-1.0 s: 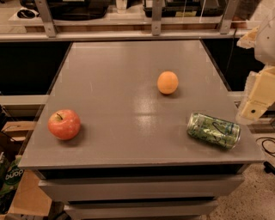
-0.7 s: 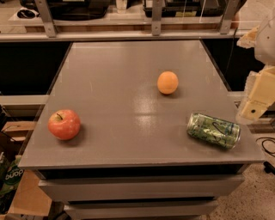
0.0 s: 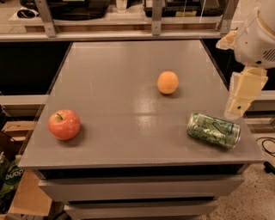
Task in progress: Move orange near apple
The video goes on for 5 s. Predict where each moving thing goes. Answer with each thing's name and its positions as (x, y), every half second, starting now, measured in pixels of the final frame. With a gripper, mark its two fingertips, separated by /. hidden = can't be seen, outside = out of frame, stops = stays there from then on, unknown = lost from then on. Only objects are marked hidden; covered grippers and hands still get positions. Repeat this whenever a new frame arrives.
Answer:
robot gripper: (217, 46)/(230, 117) (202, 46)/(221, 112) (196, 44)/(216, 109) (190, 41)/(216, 103) (180, 40)/(213, 96) (166, 43)/(204, 94) (155, 47)/(195, 93) (149, 60)/(186, 97) (152, 77)/(171, 96) (154, 80)/(169, 95) (156, 80)/(170, 95)

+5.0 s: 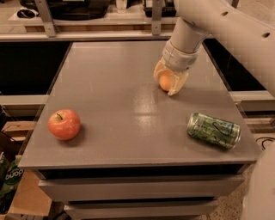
orange: (169, 80) (166, 77) (158, 73) (144, 76) (141, 77) (119, 86) (101, 94) (91, 100) (86, 104) (84, 105) (84, 106)
robot gripper: (156, 80)/(170, 95) (151, 76)/(167, 92) (142, 73)/(160, 89) (127, 76)/(148, 92) (124, 77)/(145, 93) (101, 86)/(124, 102) (83, 94)/(106, 110) (73, 101)/(96, 116) (68, 104)/(91, 120) (67, 106)/(90, 121) (66, 106)/(89, 122)

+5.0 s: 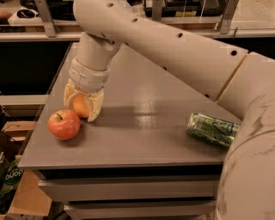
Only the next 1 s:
robot gripper: (66, 106)/(89, 122) (59, 101)/(93, 121) (49, 89)/(112, 121)

